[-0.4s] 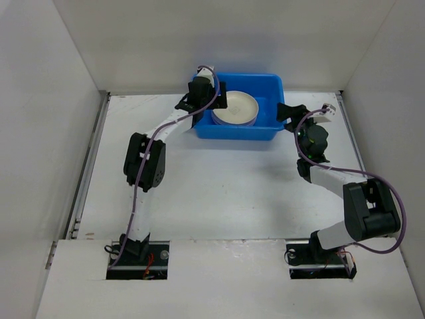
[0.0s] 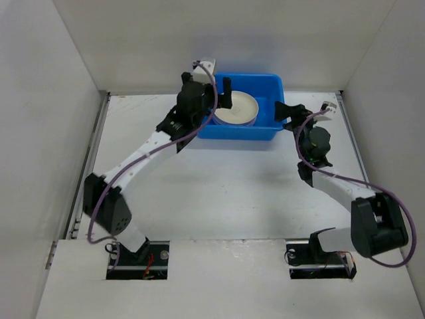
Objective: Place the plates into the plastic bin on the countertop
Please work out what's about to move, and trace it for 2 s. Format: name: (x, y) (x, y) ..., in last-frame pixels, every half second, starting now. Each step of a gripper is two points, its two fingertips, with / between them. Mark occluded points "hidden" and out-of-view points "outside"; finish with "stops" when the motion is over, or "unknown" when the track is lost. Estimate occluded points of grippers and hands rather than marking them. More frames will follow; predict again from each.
robot's left gripper: (203, 84)/(230, 89) (164, 152)/(190, 152) (164, 164)/(190, 163) (170, 166)/(195, 164) (171, 168)/(196, 166)
robot's right gripper: (277, 101)/(290, 106) (276, 121)/(297, 124) (304, 152)/(324, 162) (304, 156)/(324, 167) (304, 157)/(324, 167)

